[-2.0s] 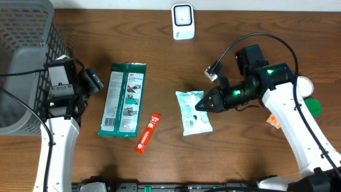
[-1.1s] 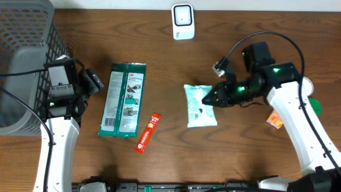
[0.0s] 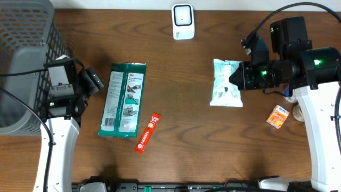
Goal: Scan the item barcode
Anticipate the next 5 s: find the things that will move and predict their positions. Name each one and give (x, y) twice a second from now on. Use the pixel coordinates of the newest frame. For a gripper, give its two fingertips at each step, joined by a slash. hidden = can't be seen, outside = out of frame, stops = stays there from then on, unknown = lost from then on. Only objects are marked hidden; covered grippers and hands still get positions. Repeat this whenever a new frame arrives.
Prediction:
light teal wipes pack: (227, 83) (221, 75) (218, 77) (213, 76) (210, 76) (207, 73) (210, 68) (215, 59) (221, 40) hidden (189, 1)
robot's right gripper: (231, 79)/(231, 79) (224, 72)/(224, 72) (221, 74)/(221, 74) (215, 73)/(215, 73) (213, 73)/(213, 73) (210, 70)/(210, 70) (211, 65)/(211, 65) (218, 63)/(218, 63) (224, 37)/(224, 37) outside outside

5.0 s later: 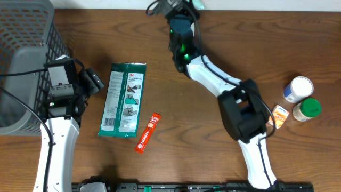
light teal wipes pack: (189, 1) (179, 14) (177, 19) (177, 19) (176, 17) (175, 14) hidden (271, 77) (267, 91) (267, 99) (264, 106)
robot's right gripper: outside (177, 15)/(177, 15) (175, 20)/(175, 20) (174, 20)/(174, 20) (174, 17)/(174, 17) (176, 10)/(176, 10) (204, 9)/(204, 9) (269, 69)/(269, 69) (269, 87)/(269, 87) (268, 98)/(268, 98) (267, 101)/(270, 103)

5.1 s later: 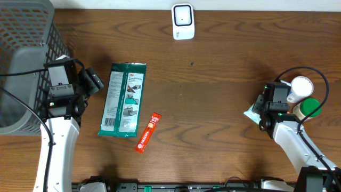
robot's right gripper: (262, 100)/(275, 105) (258, 92)/(285, 100) (261, 88)/(283, 93) (229, 91)/(240, 91) (183, 100)/(194, 97) (161, 113)/(172, 109) (155, 108)/(168, 104) (152, 105)/(167, 100) (151, 105)/(167, 100) (148, 104)/(165, 98) (139, 109)/(156, 101)

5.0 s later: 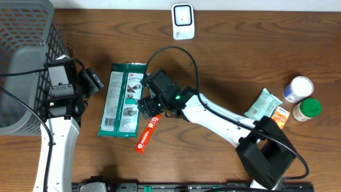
red Nescafe sachet: (148, 133) (148, 133) (148, 133) (148, 133) (148, 133) (149, 132) (158, 123) (167, 115) stops
robot's right gripper: (139, 109)/(156, 101) (145, 119)/(158, 114) (139, 121)/(160, 113) (142, 123)/(153, 118) (145, 122)/(153, 119) (150, 122)/(153, 122) (165, 110)/(165, 110) (159, 106)/(169, 105) (156, 118)/(167, 118) (161, 118)/(170, 120) (164, 118)/(168, 119)

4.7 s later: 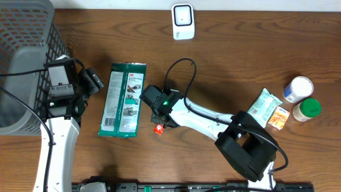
red Nescafe sachet: (165, 115) (165, 113) (166, 109) (166, 103) (165, 101) stops
robot's right gripper: (161, 118)/(169, 120) (164, 117)/(168, 118) (164, 115)/(166, 115) (166, 108)/(166, 108) (164, 106)/(164, 106) (162, 103)/(162, 103) (157, 108)/(169, 101) (154, 103)/(170, 94) (162, 107)/(170, 103) (164, 111)/(171, 107) (164, 108)/(174, 103)

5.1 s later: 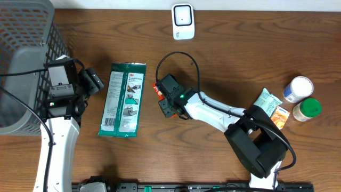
red Nescafe sachet: (164, 100) hidden hidden hidden hidden (154, 101) (151, 102) (149, 104) stops
robot's right gripper: (165, 107)/(174, 102) (161, 108)/(170, 103) (166, 104)/(166, 104) (164, 100)/(164, 100) (163, 99)/(163, 99) (160, 106)/(160, 106) (157, 110)/(157, 110) (156, 110)/(156, 110) stops

